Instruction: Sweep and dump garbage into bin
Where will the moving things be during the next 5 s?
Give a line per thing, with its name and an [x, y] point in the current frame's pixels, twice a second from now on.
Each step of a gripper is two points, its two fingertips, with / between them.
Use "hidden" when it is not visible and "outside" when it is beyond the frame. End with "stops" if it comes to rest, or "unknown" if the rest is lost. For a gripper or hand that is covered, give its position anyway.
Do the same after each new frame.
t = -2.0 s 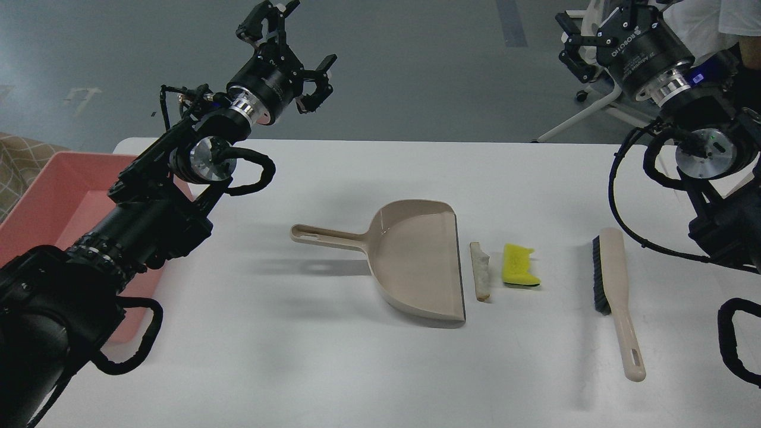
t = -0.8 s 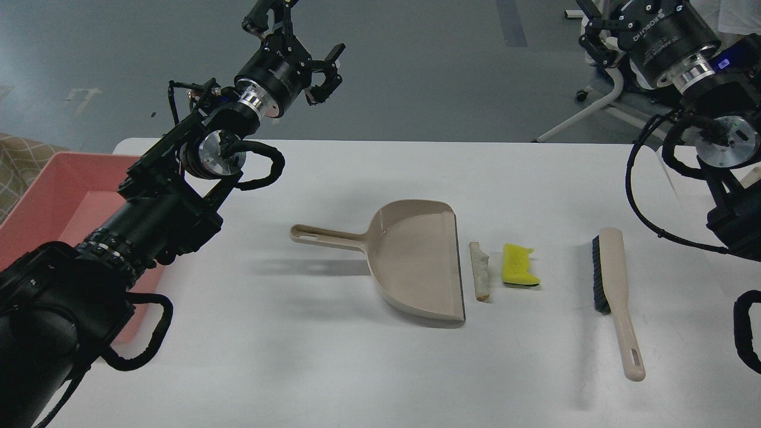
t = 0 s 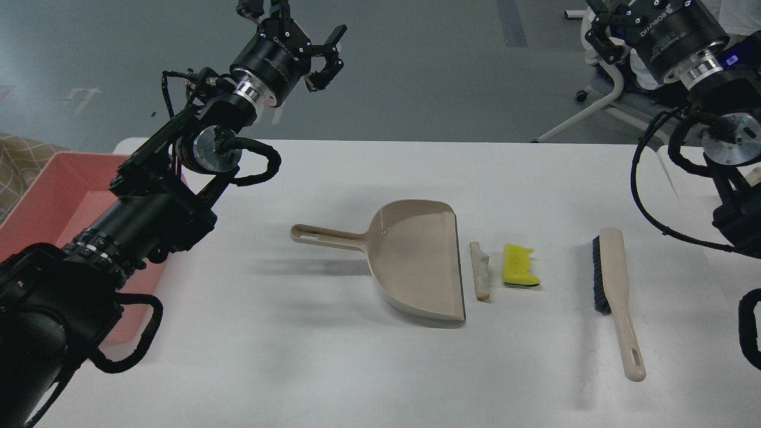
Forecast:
robot's left gripper: outside/[340, 23] outside/[318, 26] [265, 20]/[308, 80] [244, 89]/[276, 144] [269, 170]/[284, 213] [292, 219]/[296, 258] [297, 226]/[300, 263] [322, 214]/[323, 250] [327, 213]/[327, 240] [338, 215]/[338, 241] [331, 212]/[330, 238]

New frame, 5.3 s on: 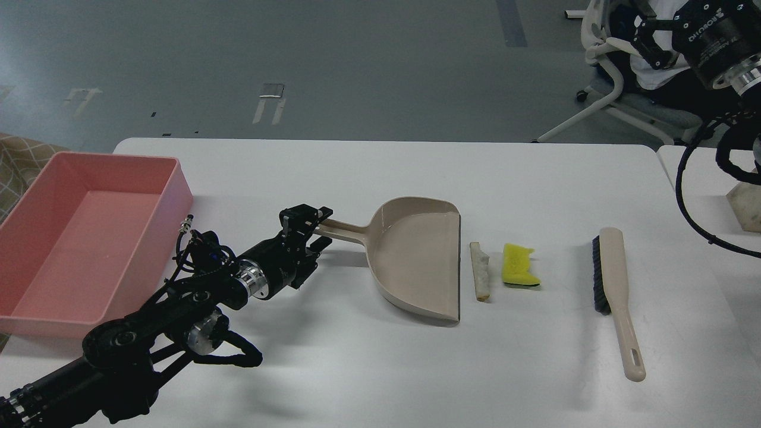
beige dustpan: [400, 253] [400, 253] [400, 252] [404, 241] [410, 226] [417, 216] [426, 211] [412, 223] [397, 237] [398, 248] [407, 249]
robot's left gripper: [329, 211]/[329, 237] [331, 213]/[331, 232] [337, 214]/[337, 230] [340, 215]/[340, 229] [340, 215]/[340, 223] [344, 201]/[344, 208] [349, 187]/[349, 192] [334, 194]/[333, 198] [322, 211]/[321, 215] [324, 222]/[322, 225] [337, 221]/[335, 225]
robot's right gripper: outside outside outside outside outside outside outside outside/[665, 30] [661, 15]/[677, 57] [664, 56]/[694, 85] [666, 176]/[711, 191]

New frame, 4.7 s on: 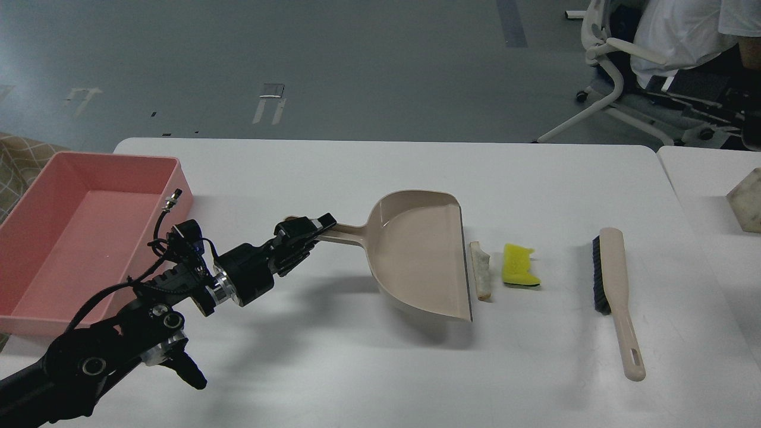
beige dustpan: [401, 250] [410, 247] [417, 244] [425, 243] [416, 246] [403, 260] [396, 260] [398, 261] [398, 259] [398, 258] [392, 257]
robot's left gripper: [333, 222]/[332, 226] [341, 221]/[340, 225] [342, 217]/[341, 221] [351, 217]/[350, 221] [341, 221]/[340, 225] [333, 236]/[332, 239] [330, 235]/[328, 239] stops
robot's right gripper: [647, 101]/[681, 124] [688, 201]/[738, 213] [688, 262]/[737, 273] [639, 279]/[684, 290] [607, 310]/[647, 319] [617, 310]/[655, 319] [608, 315]/[641, 322] [607, 324]/[641, 331] [604, 334]/[629, 339] [619, 338]/[619, 338] [610, 331]/[610, 331]

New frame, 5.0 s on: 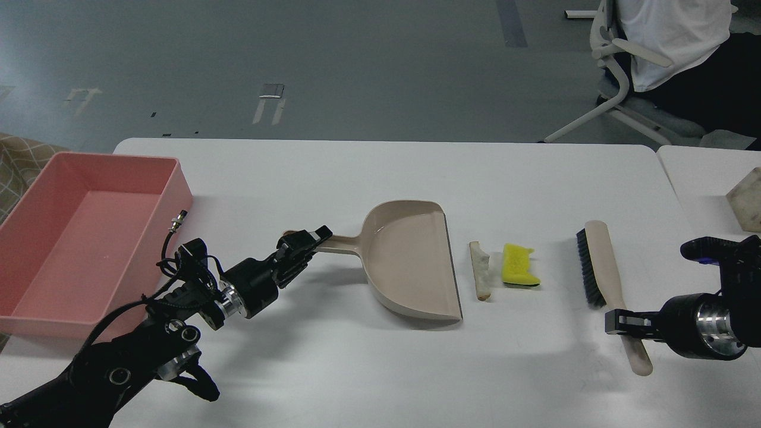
beige dustpan: [391, 257] [390, 257] [390, 258] [391, 256] [395, 249] [398, 242] [397, 241] [396, 240] [396, 239] [395, 238] [391, 223]
beige hand brush: [610, 291] [547, 289] [488, 288] [465, 259] [572, 240] [634, 271] [650, 276] [630, 274] [624, 276] [622, 281] [622, 282]
yellow sponge piece: [520, 266] [505, 262] [455, 257] [410, 251] [408, 246] [412, 240] [411, 239] [410, 238] [409, 237] [408, 235] [405, 221]
piece of bread: [480, 271] [480, 271] [434, 272] [397, 275] [394, 270] [398, 265] [397, 264] [396, 263] [395, 262] [394, 260] [391, 245]
robot's left gripper: [326, 233]/[324, 237] [324, 235]/[323, 239] [323, 235]/[322, 239] [326, 232]/[324, 236] [328, 224]/[327, 229] [329, 220]/[328, 225] [327, 220]/[326, 224] [326, 219]/[325, 223] [325, 218]/[324, 222] [326, 218]/[324, 223] [319, 207]/[318, 212]
robot's right gripper: [604, 331]/[604, 331] [547, 329]/[547, 329] [483, 326]/[483, 326] [463, 295]/[463, 295] [596, 283]/[596, 283] [639, 314]/[639, 314] [646, 314]/[646, 314] [619, 311]/[629, 315] [614, 309]/[630, 315] [617, 308]/[641, 317] [610, 205]/[650, 234]

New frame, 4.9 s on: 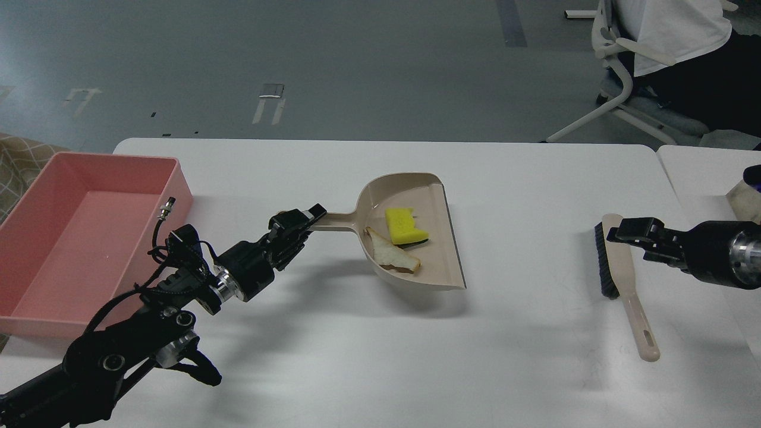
beige dustpan: [391, 231] [389, 186] [349, 137] [300, 116] [225, 125] [177, 145] [105, 140] [46, 136] [32, 132] [24, 104] [23, 98]
yellow sponge piece: [405, 228] [401, 182] [355, 136] [302, 113] [225, 120] [177, 141] [109, 139] [36, 133] [21, 130] [8, 103] [6, 102]
piece of bread: [391, 252] [388, 211] [349, 168] [302, 145] [230, 151] [184, 169] [115, 162] [44, 157] [30, 155] [17, 130] [15, 130]
robot's left gripper: [320, 210]/[319, 215] [307, 171]/[307, 176] [254, 130]/[256, 137] [196, 106]/[199, 113] [122, 124]/[126, 131] [64, 137]/[68, 145] outside outside outside outside outside
robot's right gripper: [608, 229]/[652, 255] [594, 108]/[611, 153] [577, 80]/[564, 136] [634, 53]/[587, 108] [633, 72]/[588, 125] [634, 75]/[589, 127] [632, 78]/[588, 130] [630, 79]/[586, 131] stops

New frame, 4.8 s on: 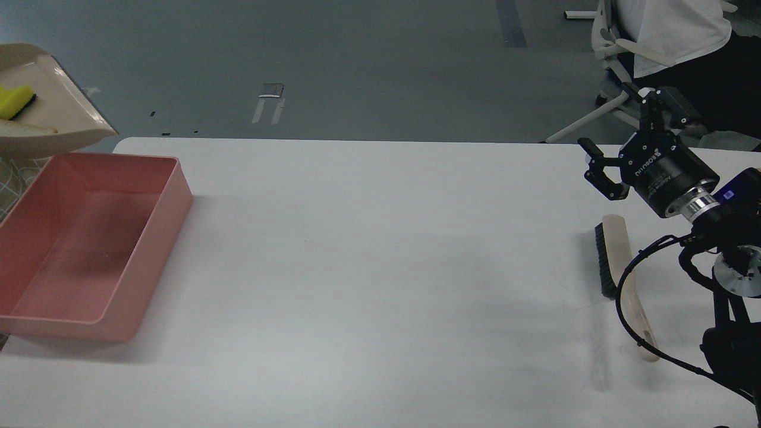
beige dustpan: [24, 102] [21, 92] [19, 82] [15, 82] [16, 90] [18, 99] [18, 98] [16, 91] [12, 68] [8, 57] [8, 74]

